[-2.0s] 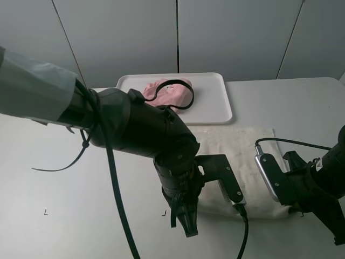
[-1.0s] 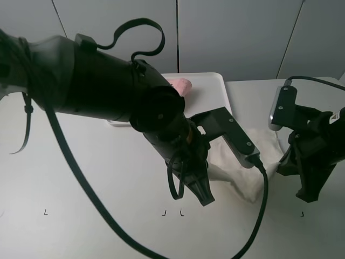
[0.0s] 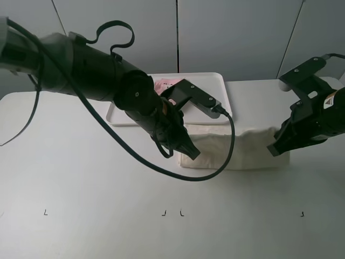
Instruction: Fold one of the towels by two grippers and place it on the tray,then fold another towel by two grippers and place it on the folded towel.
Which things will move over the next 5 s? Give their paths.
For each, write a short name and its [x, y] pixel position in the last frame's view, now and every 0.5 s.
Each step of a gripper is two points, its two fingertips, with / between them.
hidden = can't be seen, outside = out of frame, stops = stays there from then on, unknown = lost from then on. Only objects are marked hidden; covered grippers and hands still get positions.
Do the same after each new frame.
cream towel: [233, 147] [226, 143] [226, 146] [226, 147] [226, 147] [226, 147] [226, 147] [227, 147] [227, 147] [228, 147] [228, 144]
left gripper: [180, 136]/[183, 136] [175, 127]/[178, 127] [166, 130]/[182, 129] [147, 118]/[176, 127] [148, 131]/[177, 140] [150, 142]/[178, 149] stops
right gripper: [274, 134]/[277, 134] [260, 128]/[263, 128] [250, 132]/[273, 131] [264, 136]/[304, 132] [260, 139]/[299, 137] [255, 143]/[293, 142] [259, 147]/[297, 149] [258, 149]/[288, 149] [258, 152]/[279, 148] [259, 153]/[273, 147] [259, 143]/[271, 136]

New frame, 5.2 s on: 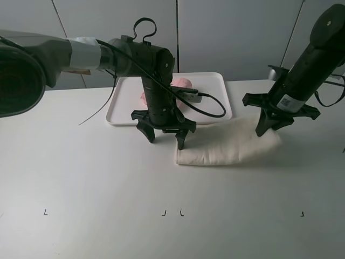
cream towel: [227, 142] [216, 141] [205, 139] [202, 141] [201, 144] [199, 143] [198, 142] stops
left gripper: [152, 142]/[181, 149] [152, 142]/[181, 149] [152, 142]/[181, 149] [152, 142]/[181, 149] [152, 142]/[181, 149] [153, 126]/[181, 132] [154, 110]/[182, 114] [155, 95]/[183, 96] stops
right gripper: [259, 136]/[271, 129] [236, 128]/[243, 123] [212, 119]/[215, 117] [206, 130]/[209, 130] [198, 139]/[203, 139] [196, 125]/[201, 131] [193, 111]/[198, 124] [190, 98]/[196, 117] [212, 119]/[226, 136] [208, 128]/[223, 141] [206, 137]/[213, 140]

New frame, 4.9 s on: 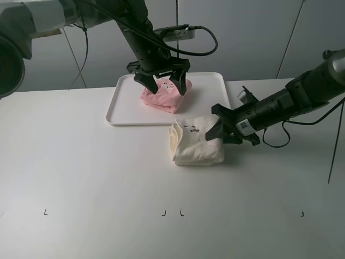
cream towel: [197, 141] [195, 139] [206, 103] [185, 58] [141, 43] [148, 58] [154, 73] [159, 85] stops
left gripper: [155, 94]/[183, 95] [162, 92]/[187, 94] [147, 97]/[169, 99] [113, 114]/[143, 122] [114, 110]/[143, 117] [114, 110]/[143, 118] [114, 111]/[143, 119] [111, 109]/[140, 117] [100, 98]/[130, 106] [46, 110]/[75, 113] [9, 133]/[29, 133]
right gripper: [206, 138]/[213, 141] [204, 132]/[210, 135] [213, 94]/[219, 96] [194, 48]/[199, 50] [151, 32]/[155, 37] [161, 39]/[171, 48] [171, 45]/[187, 59] [187, 46]/[211, 61] [232, 25]/[269, 23] [299, 85]/[322, 85] outside

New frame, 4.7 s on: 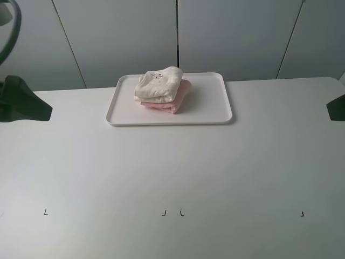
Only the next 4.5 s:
left gripper: [22, 115]/[50, 117] [0, 146]/[13, 145] outside outside outside outside outside outside outside outside

